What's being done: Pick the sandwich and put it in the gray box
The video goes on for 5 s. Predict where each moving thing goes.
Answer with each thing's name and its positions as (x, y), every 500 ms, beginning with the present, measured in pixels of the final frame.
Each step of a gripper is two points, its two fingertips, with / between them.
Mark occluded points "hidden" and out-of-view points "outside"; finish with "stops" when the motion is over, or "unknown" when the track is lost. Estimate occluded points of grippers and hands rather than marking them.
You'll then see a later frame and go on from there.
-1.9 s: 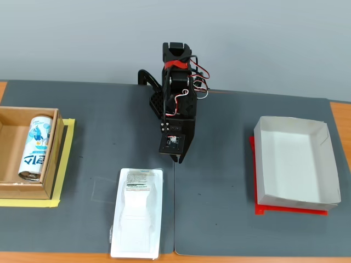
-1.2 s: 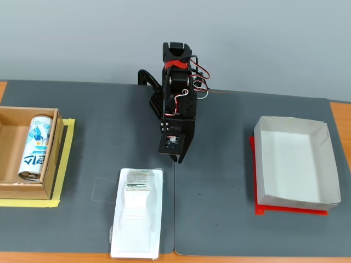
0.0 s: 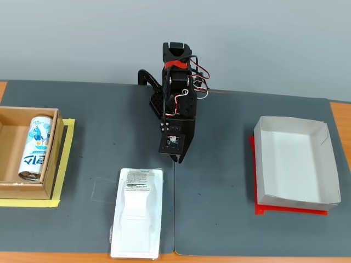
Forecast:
gripper: (178, 163)/(178, 163) (178, 163)/(178, 163) (180, 162)/(179, 162) (182, 166)/(182, 166) (174, 173)/(174, 173) (153, 179)/(153, 179) (148, 192)/(148, 192) (150, 191)/(147, 190) (153, 189)/(124, 189) (161, 193)/(134, 194) (160, 201)/(133, 203)

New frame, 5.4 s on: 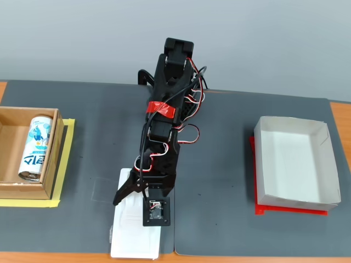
white packaged sandwich: (137, 213) (138, 214) (138, 214) (174, 212) (227, 202) (284, 170) (308, 157) (323, 153) (325, 155) (317, 161) (305, 164)
gripper: (154, 208)/(127, 210) (149, 209)/(138, 209) (148, 208)/(143, 208) (173, 202)/(168, 203) (234, 182)/(231, 184) (285, 152)/(282, 154) (315, 135)/(313, 139) (328, 136)/(327, 139) (331, 139)/(330, 143) (327, 140)/(325, 144) (325, 141)/(321, 153)

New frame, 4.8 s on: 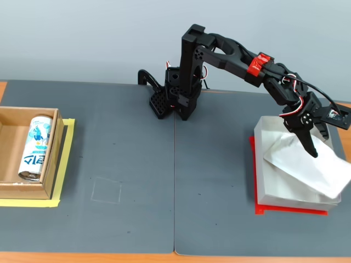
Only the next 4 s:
gripper: (325, 141)/(321, 153) (324, 145)/(319, 156) (313, 154)/(313, 154) (250, 163)/(250, 163) (200, 164)/(200, 164) (184, 168)/(184, 168) (177, 166)/(177, 166) stops

